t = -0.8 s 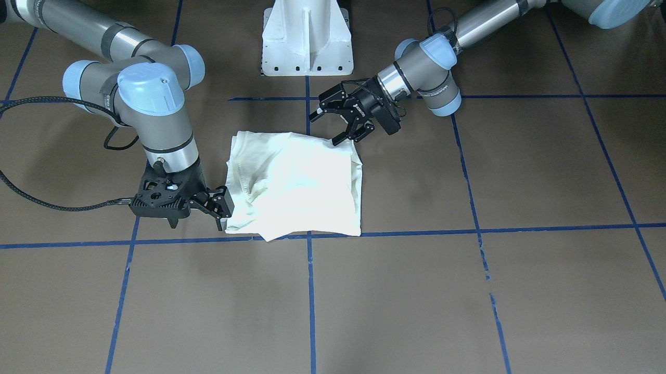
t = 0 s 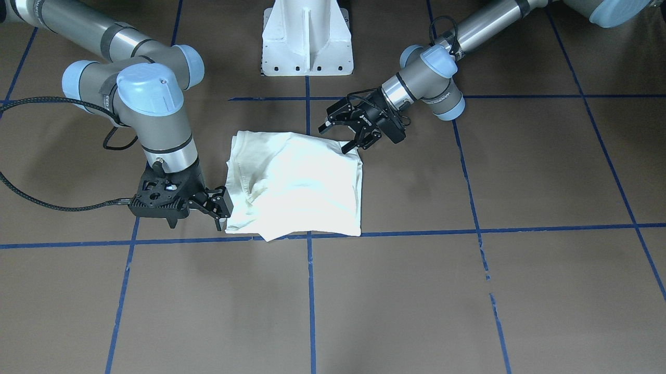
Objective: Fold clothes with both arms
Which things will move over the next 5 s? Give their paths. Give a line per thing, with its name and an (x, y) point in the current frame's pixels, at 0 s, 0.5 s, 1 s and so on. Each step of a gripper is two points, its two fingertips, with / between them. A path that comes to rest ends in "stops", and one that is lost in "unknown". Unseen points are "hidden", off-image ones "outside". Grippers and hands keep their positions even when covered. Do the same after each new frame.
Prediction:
robot's left gripper: (340, 151)/(319, 133) (337, 147)/(315, 127) (350, 137)/(319, 122) (425, 142)/(385, 131) (568, 153)/(521, 141) outside/(626, 135) outside outside outside stops
robot's right gripper: (220, 228)/(177, 226) (220, 225)/(177, 223) (213, 218)/(170, 218) (127, 226)/(78, 233) outside outside outside outside outside outside outside

